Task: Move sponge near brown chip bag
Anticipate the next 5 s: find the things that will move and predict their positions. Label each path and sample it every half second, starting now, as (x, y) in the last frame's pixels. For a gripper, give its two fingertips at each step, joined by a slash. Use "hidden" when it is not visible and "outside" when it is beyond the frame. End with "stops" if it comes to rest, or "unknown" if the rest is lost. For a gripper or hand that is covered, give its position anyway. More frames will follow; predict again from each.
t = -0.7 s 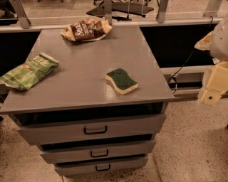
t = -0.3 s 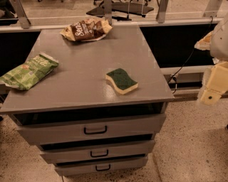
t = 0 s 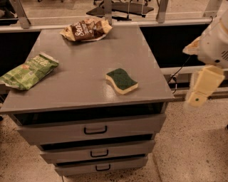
green and yellow sponge: (121, 81) (121, 81) (121, 81) (121, 81) (121, 81) (122, 79) (129, 69) (127, 61) (125, 53) (123, 47) (117, 43)
robot gripper: (189, 109)/(183, 51) (156, 110)/(153, 60) (137, 107)/(137, 64) (126, 102)/(127, 67) (115, 97)/(117, 70) (115, 89)/(118, 70) (124, 78)/(125, 60) (122, 70)/(124, 52) (120, 62)/(122, 44) (118, 55)/(119, 38) (113, 49)/(114, 34)

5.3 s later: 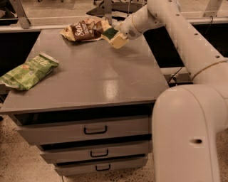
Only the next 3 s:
green and yellow sponge: (114, 38) (112, 34) (110, 33) (108, 38) (108, 44) stops
robot gripper: (110, 44)/(112, 30) (107, 40)/(109, 26) (106, 39)/(108, 25) (104, 44)/(105, 28) (102, 49)/(104, 28) (106, 48)/(109, 19) (113, 46)/(115, 15)

